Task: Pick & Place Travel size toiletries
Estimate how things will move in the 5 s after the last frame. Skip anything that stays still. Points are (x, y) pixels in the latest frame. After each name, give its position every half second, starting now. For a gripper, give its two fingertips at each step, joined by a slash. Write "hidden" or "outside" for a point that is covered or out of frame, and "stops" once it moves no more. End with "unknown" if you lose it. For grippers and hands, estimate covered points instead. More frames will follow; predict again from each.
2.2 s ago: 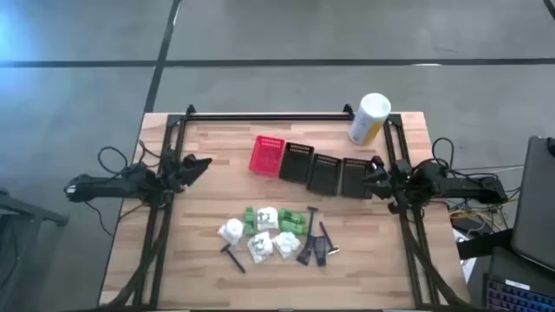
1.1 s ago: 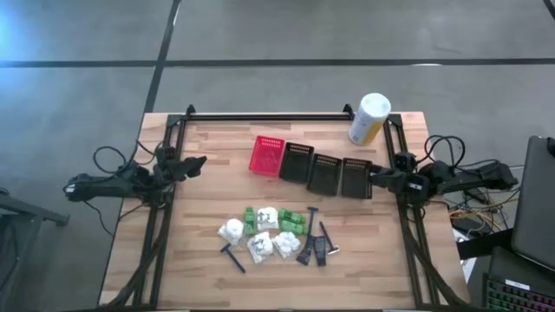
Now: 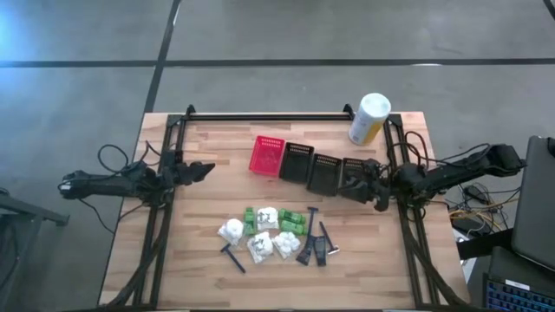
small green bottle: (249, 221) (249, 221) (249, 221) (249, 221) (249, 221) (249, 221) (249, 221) (247, 222) (241, 220) (238, 219) (236, 218)
bag of cotton balls: (232, 231) (232, 231) (232, 231) (232, 231) (232, 231) (232, 231) (232, 231) (229, 231) (218, 230) stops
robot's left gripper: (219, 168)/(214, 169) (220, 168)/(215, 169) (225, 171)/(222, 170) (233, 182)/(235, 184) (231, 208)/(236, 216) (240, 212)/(249, 219) (243, 212)/(254, 218) (243, 218)/(254, 225) (241, 216)/(247, 221) (237, 214)/(246, 223) (238, 216)/(243, 222)
robot's right gripper: (337, 192)/(336, 191) (339, 192)/(337, 190) (333, 199)/(330, 197) (332, 201)/(327, 199) (329, 206)/(327, 204) stops

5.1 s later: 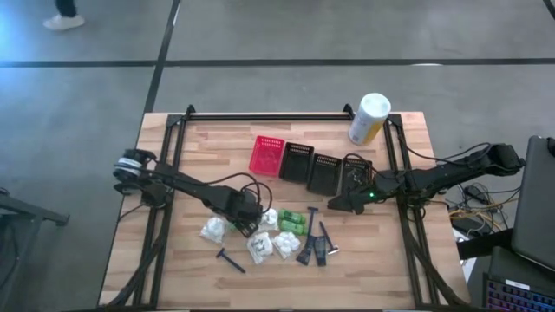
small green bottle: (236, 218) hidden (261, 157) (267, 156) stops
small green bottle: (291, 216) (291, 216) (291, 216) (291, 216) (291, 216) (291, 216) (291, 216) (291, 216) (291, 216) (292, 217) (282, 193)
robot's left gripper: (238, 216)/(243, 221) (250, 195)/(255, 199) (261, 154)/(267, 155) (264, 151)/(272, 154) (265, 161)/(274, 168) (244, 198)/(248, 211) (270, 202)/(269, 216) (288, 204)/(285, 217) (286, 209)/(283, 221) (287, 211)/(285, 220) (278, 201)/(278, 211)

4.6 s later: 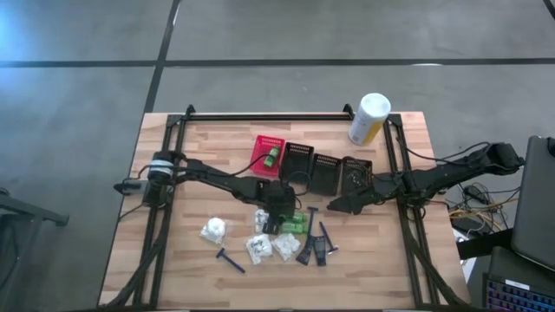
small green bottle: (292, 218) (280, 187) hidden hidden (261, 156) stops
small green bottle: (293, 228) (293, 228) (293, 228) (293, 228) (293, 228) (293, 228) (293, 228) (294, 227) (295, 224) (294, 220) (293, 216)
robot's left gripper: (286, 211)/(284, 220) (273, 195)/(275, 205) (264, 158)/(272, 160) (261, 155)/(271, 157) (275, 173)/(282, 183) (292, 205)/(292, 219) (296, 223)/(295, 237) (293, 218)/(293, 231) (291, 219)/(292, 232) (292, 211)/(293, 224) (291, 206)/(293, 219)

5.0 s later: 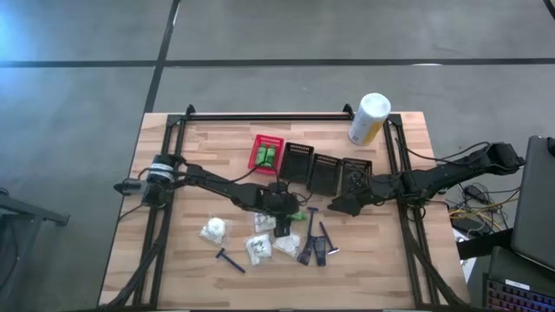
small green bottle: (293, 216) (292, 213) (293, 211) (278, 170) (272, 162) (265, 155) stops
robot's left gripper: (291, 206)/(293, 219) (287, 208)/(287, 221) (289, 209)/(291, 216) (273, 172)/(280, 177) (255, 149)/(263, 150) (258, 155)/(267, 156) (262, 155)/(273, 157) (272, 187)/(281, 194) (263, 200)/(272, 209) (247, 200)/(255, 212) (233, 200)/(239, 213)
robot's right gripper: (327, 207)/(331, 202) (327, 208)/(331, 202) (327, 207)/(331, 202) (326, 203)/(329, 197) (324, 190)/(329, 186) (324, 189)/(329, 186) (324, 193)/(329, 189) (325, 199)/(330, 194) (331, 215)/(339, 213) (322, 224)/(337, 219) (311, 233)/(327, 226)

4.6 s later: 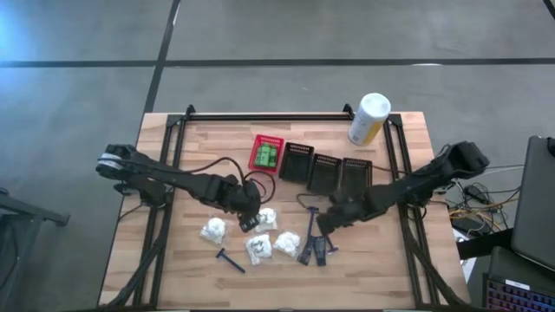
razor with silver head: (328, 238) (328, 238) (328, 238) (328, 238) (328, 238) (328, 238) (329, 236) (331, 225) (344, 202) (357, 179) (355, 179)
robot's left gripper: (246, 199)/(253, 212) (227, 202)/(231, 216) (225, 211)/(225, 226) (233, 213)/(235, 227) (235, 210)/(237, 225) (234, 210)/(235, 224) (233, 207)/(235, 222) (235, 207)/(237, 221) (235, 206)/(238, 220) (236, 206)/(239, 220) (236, 203)/(240, 217)
robot's right gripper: (319, 227)/(335, 221) (310, 233)/(326, 226) (310, 234)/(325, 225) (319, 231)/(335, 223) (320, 233)/(333, 226) (319, 239)/(330, 232) (327, 238)/(331, 236) (323, 227)/(325, 226) (339, 197)/(340, 196) (355, 175)/(357, 176) (354, 176)/(358, 176)

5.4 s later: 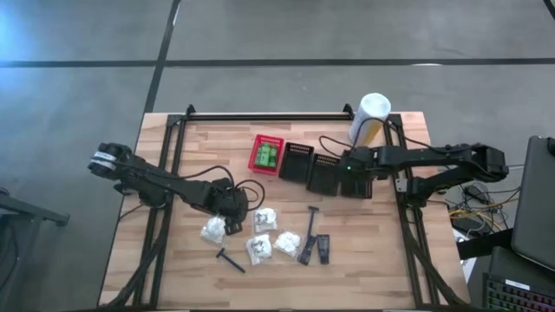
dark blue razor: (311, 220) (311, 220) (311, 220) (311, 220) (311, 218) (333, 198) (354, 182) stops
robot's left gripper: (237, 202)/(240, 215) (236, 200)/(240, 214) (230, 200)/(233, 213) (222, 197)/(224, 210) (222, 195)/(225, 208) stops
robot's right gripper: (346, 176)/(354, 176) (321, 196)/(331, 194) (308, 215)/(318, 213) (306, 217)/(314, 216) (309, 215)/(310, 215) (330, 192)/(332, 191) (356, 177)/(357, 177) (358, 177)/(360, 177) (355, 177)/(362, 177) (328, 177)/(339, 175) (296, 205)/(304, 198)

